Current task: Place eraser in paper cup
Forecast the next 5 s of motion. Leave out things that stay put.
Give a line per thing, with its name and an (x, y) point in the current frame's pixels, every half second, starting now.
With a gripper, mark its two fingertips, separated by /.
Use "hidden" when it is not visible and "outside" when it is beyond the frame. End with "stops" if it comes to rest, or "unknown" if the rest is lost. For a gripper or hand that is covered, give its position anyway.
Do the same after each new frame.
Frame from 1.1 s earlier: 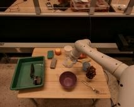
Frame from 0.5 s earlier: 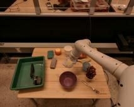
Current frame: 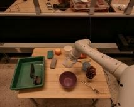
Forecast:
grey rectangular eraser: (54, 63) (54, 63) (54, 63) (54, 63) (54, 63) (54, 63) (54, 63) (54, 63) (54, 63) (55, 63) (56, 60)
robot's right gripper: (71, 57)/(66, 66) (71, 56)/(66, 66) (71, 56)/(66, 65) (65, 52)/(56, 59) (63, 53)/(53, 59) (62, 54)/(52, 60) (61, 56)/(51, 62) (60, 58)/(49, 63) (60, 59)/(49, 64) (58, 61)/(50, 64) (57, 61)/(52, 64)

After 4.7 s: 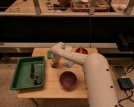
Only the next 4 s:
grey rectangular eraser: (55, 63) (57, 57) (59, 51) (61, 47) (63, 46) (66, 45) (68, 44) (69, 46) (69, 47)
robot's right gripper: (57, 61)/(51, 64) (58, 60)/(52, 63) (59, 53)/(53, 56) (63, 43)/(57, 45) (68, 40)/(62, 42) (69, 42)/(64, 43) (70, 43)/(65, 45) (71, 45)/(66, 46) (74, 45)/(65, 47)

